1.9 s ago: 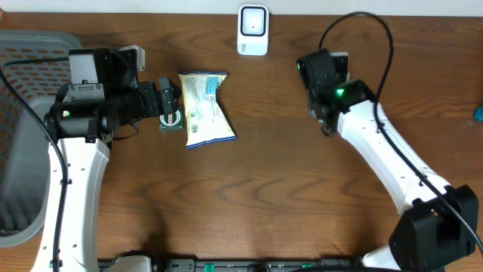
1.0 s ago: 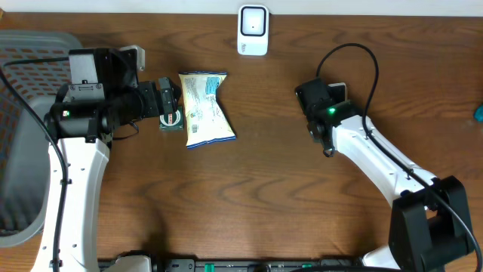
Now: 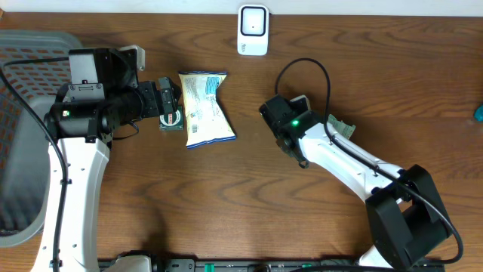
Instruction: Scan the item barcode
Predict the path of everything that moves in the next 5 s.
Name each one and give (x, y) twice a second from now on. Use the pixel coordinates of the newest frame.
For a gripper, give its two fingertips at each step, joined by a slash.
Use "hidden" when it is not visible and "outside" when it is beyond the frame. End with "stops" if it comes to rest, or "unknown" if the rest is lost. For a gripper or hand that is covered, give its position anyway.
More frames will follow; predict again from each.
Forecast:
small teal packet: (334, 136) (334, 136) (334, 136) (334, 139) (336, 143) (343, 144) (334, 138) (323, 133) stops
robot's right gripper: (304, 138)/(325, 131) (295, 124)/(319, 118) (299, 131)/(322, 128) (315, 134)/(337, 133) (326, 138)/(338, 137) (333, 137)/(346, 137) (339, 137)/(339, 137) (300, 118)/(300, 118) (306, 119)/(326, 120) (308, 117)/(328, 117) (313, 132)/(333, 129)

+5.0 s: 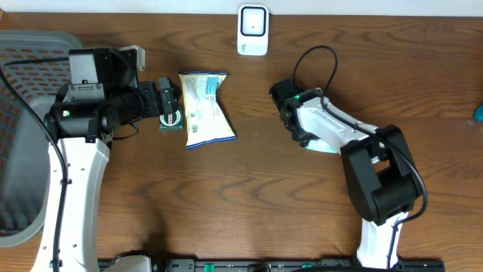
small teal packet: (321, 132) (316, 125) (290, 114) (290, 124) (294, 128) (294, 128) (294, 128) (288, 128) (304, 121) (332, 123) (363, 132)
robot's right gripper: (313, 132)/(333, 129) (321, 131)/(321, 131) (282, 116)/(282, 116) (288, 128)/(288, 128) (319, 122)/(326, 128) (313, 110)/(332, 119) (299, 119)/(314, 127) (292, 125)/(297, 127) (298, 124)/(298, 124) (343, 116)/(343, 116) (365, 123)/(365, 123)

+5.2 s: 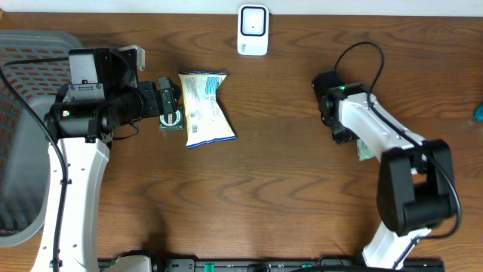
small teal packet: (368, 138) (372, 141) (355, 143) (352, 144) (352, 144) (353, 144) (349, 143) (324, 132) (304, 113) (284, 95) (267, 44)
robot's right gripper: (367, 131)/(367, 131) (371, 133)/(371, 133) (343, 143)/(370, 139) (316, 118)/(352, 115) (343, 121)/(375, 121) (340, 134)/(367, 136) (346, 143)/(353, 143) (313, 126)/(318, 128) (301, 111)/(302, 114) (273, 90)/(276, 92) (249, 47)/(254, 49)

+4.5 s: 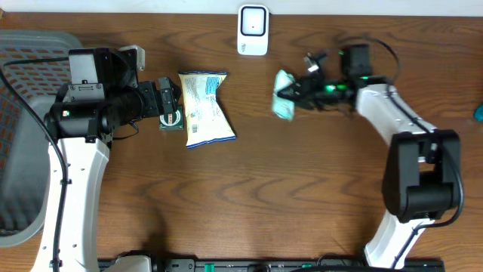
small teal packet: (284, 95) (267, 44) (253, 6) (253, 18) (254, 14) (255, 15) (257, 14) (275, 19) (360, 43) (434, 74) (454, 100)
robot's right gripper: (273, 90)/(276, 92) (249, 47)/(254, 49) outside (255, 16)/(260, 19) (260, 3)/(265, 6) (258, 15)/(263, 18) (254, 13)/(260, 15) (262, 22)/(268, 23) (364, 30)/(370, 33) (448, 67)/(455, 71) (443, 66)/(470, 85)

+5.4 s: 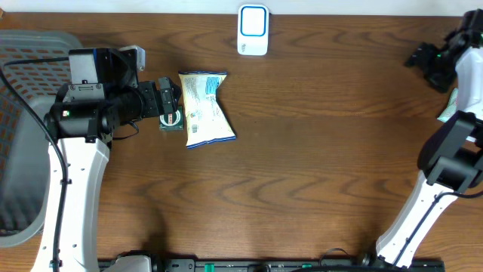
cream snack bag with blue edges: (205, 109) (205, 109) (205, 109) (207, 108) (215, 103) (224, 99) (230, 86) (230, 59) (236, 33) (236, 33) (240, 35)
robot's right gripper: (402, 62)/(424, 80) (306, 63)/(331, 75) (227, 78)/(255, 79) (208, 93)/(236, 94) (201, 116)/(211, 117) (213, 115)/(213, 115) (231, 91)/(231, 91) (234, 68)/(234, 68) (239, 44)/(239, 44) stops

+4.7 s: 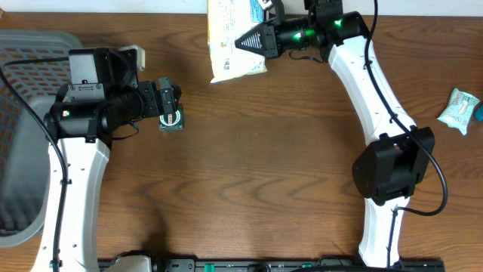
cream snack bag with blue edges: (236, 32) (242, 36) (248, 39) (249, 42) (251, 45) (252, 48) (305, 79) (333, 98) (323, 98) (311, 101) (297, 110)
robot's right gripper: (238, 44)/(238, 44) (239, 47)/(239, 47) (249, 51)/(249, 51) (249, 52)/(249, 52) (248, 53)/(248, 53) (255, 61)/(255, 61) (308, 83)/(308, 83) (332, 103)/(334, 102) (308, 111)/(333, 104) (261, 115)/(289, 105) (277, 103)/(311, 94)

